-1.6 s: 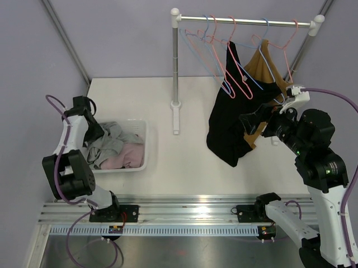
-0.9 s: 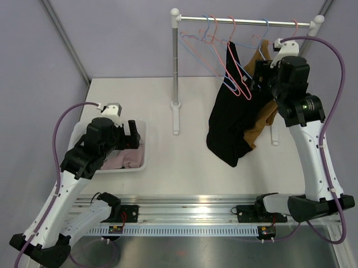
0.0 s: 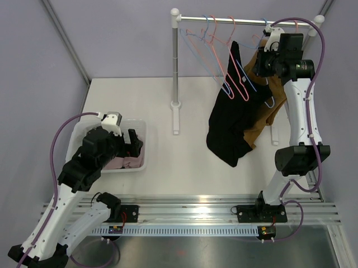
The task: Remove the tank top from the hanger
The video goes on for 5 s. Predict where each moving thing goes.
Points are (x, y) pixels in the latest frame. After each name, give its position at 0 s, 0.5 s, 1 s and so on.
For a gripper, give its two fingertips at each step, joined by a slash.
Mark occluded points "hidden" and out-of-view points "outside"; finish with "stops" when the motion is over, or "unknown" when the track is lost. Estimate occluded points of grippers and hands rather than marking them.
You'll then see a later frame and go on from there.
black tank top: (234, 112) (233, 108) (240, 107) (255, 106) (254, 113) (233, 130) (209, 152) (203, 158) (200, 160) (197, 160) (197, 161)
blue hanger: (252, 63) (250, 57) (259, 59) (280, 68) (283, 86) (258, 98) (219, 111) (204, 119) (197, 121) (203, 133) (210, 137)
robot's left gripper: (122, 140)/(142, 142) (123, 140)/(143, 142) (123, 140)/(143, 142) (122, 140)/(142, 142) (127, 126)/(146, 132) (126, 116)/(144, 128) (129, 105)/(148, 112) (149, 109)/(166, 115) (162, 113)/(164, 113) (140, 114)/(140, 114) (143, 117)/(143, 117)
robot's right gripper: (253, 71)/(256, 70) (251, 69)/(251, 69) (257, 60)/(257, 60) (280, 78)/(280, 78) (288, 101)/(288, 101) (256, 118)/(256, 118) (220, 118)/(220, 118) (204, 127)/(204, 127) (196, 129)/(196, 129) (205, 139)/(205, 139) (216, 147)/(216, 147)

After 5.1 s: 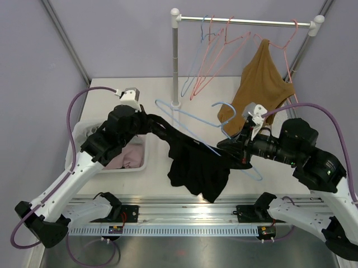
black tank top: (197, 162) (201, 170) (201, 172) (200, 172) (200, 172) (200, 172) (200, 172) (200, 172) (200, 172) (201, 172) (205, 174)
blue hanger: (211, 137) (233, 82) (263, 84) (252, 77) (249, 58) (241, 58) (227, 60) (222, 60) (218, 59) (216, 57) (219, 55)
robot's left gripper: (151, 119)/(151, 119) (174, 159)/(174, 159) (147, 145)/(165, 151) (131, 150)/(151, 158) (129, 150)/(149, 158) (127, 149)/(147, 156) (124, 148)/(145, 154) (124, 147)/(145, 153) (145, 147)/(164, 153) (183, 161)/(201, 171) (200, 173)/(201, 173)
robot's right gripper: (218, 143)/(218, 143) (221, 83)/(221, 83) (260, 101)/(260, 101) (246, 84)/(246, 84) (249, 58)/(249, 58) (240, 65)/(240, 65) (222, 67)/(222, 67) (215, 68)/(222, 68) (230, 69)/(254, 69) (237, 122)/(256, 118) (236, 143)/(252, 134)

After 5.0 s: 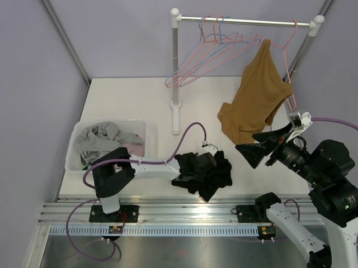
black tank top: (205, 174) (177, 132) (106, 136) (108, 149) stops
brown tank top: (255, 100) (255, 100) (255, 100) (255, 100) (255, 100) (255, 100) (253, 101) (250, 102) (248, 108) (252, 141) (242, 161)
pink hanger: (280, 64) (280, 64) (280, 64) (280, 64) (280, 64) (280, 64) (278, 64) (270, 61) (267, 76) (267, 121) (257, 144)
robot's left gripper: (200, 173)/(200, 173) (170, 130)/(170, 130) (100, 129)/(100, 128) (112, 153)/(115, 152) (93, 135)/(114, 127) (126, 143)/(145, 146) (129, 147)/(148, 151) (129, 146)/(148, 151) (129, 144)/(148, 149) (153, 116)/(172, 128) (206, 117)/(224, 134)
robot's right gripper: (237, 144)/(252, 134) (238, 146)/(253, 135) (232, 136)/(248, 127) (230, 103)/(250, 103) (252, 81)/(278, 84) (274, 71)/(298, 74) (274, 71)/(281, 71) (268, 66)/(268, 66) (271, 67)/(271, 67) (276, 125)/(276, 125) (256, 162)/(256, 162)

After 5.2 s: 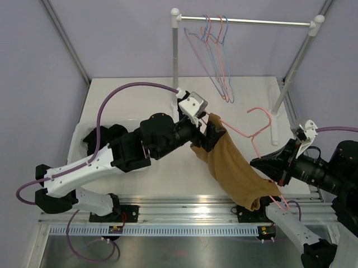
brown tank top: (235, 167) (229, 164) (221, 159) (210, 156) (212, 174) (211, 178) stops
pink hanger: (250, 151) (242, 145) (234, 143) (226, 140) (236, 97) (252, 93) (247, 71) (237, 52) (229, 58) (225, 59) (224, 59)
robot's left gripper: (206, 114)/(225, 129) (209, 120)/(211, 122) (190, 119)/(190, 119) (156, 111)/(156, 111) (189, 157)/(189, 157) (148, 140)/(169, 145) (124, 143)/(146, 148) (122, 145)/(144, 150) (125, 145)/(147, 151) (167, 150)/(187, 159) (193, 170)/(209, 182)
robot's right gripper: (252, 160)/(252, 160) (248, 155)/(248, 155) (241, 149)/(241, 149) (235, 153)/(235, 153) (232, 112)/(232, 112) (254, 107)/(254, 107) (243, 80)/(243, 80) (234, 58)/(234, 58) (226, 65)/(231, 65) (250, 75)/(276, 77) (238, 123)/(258, 119)

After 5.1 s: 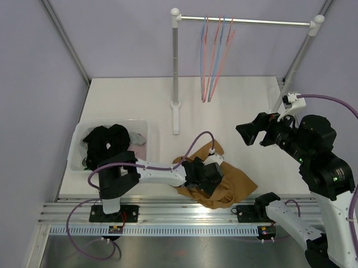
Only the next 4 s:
brown tank top: (213, 178) (202, 175) (154, 138) (117, 141) (119, 148) stops
pink hanger: (223, 59) (226, 59) (227, 59) (231, 59) (228, 59) stops
robot's left gripper: (195, 176)/(210, 186) (194, 171)/(194, 171) (146, 122)/(146, 122) (105, 127)/(105, 127) (116, 146)/(117, 146) (102, 131)/(123, 127) (76, 142)/(101, 136) (72, 159)/(97, 153) (72, 159)/(97, 152)
robot's right gripper: (238, 126)/(258, 122) (242, 132)/(262, 127) (243, 133)/(263, 128) (241, 131)/(260, 125) (235, 128)/(253, 122) (235, 130)/(253, 123) (252, 134)/(274, 133) (267, 148)/(291, 149) (265, 148)/(289, 149)

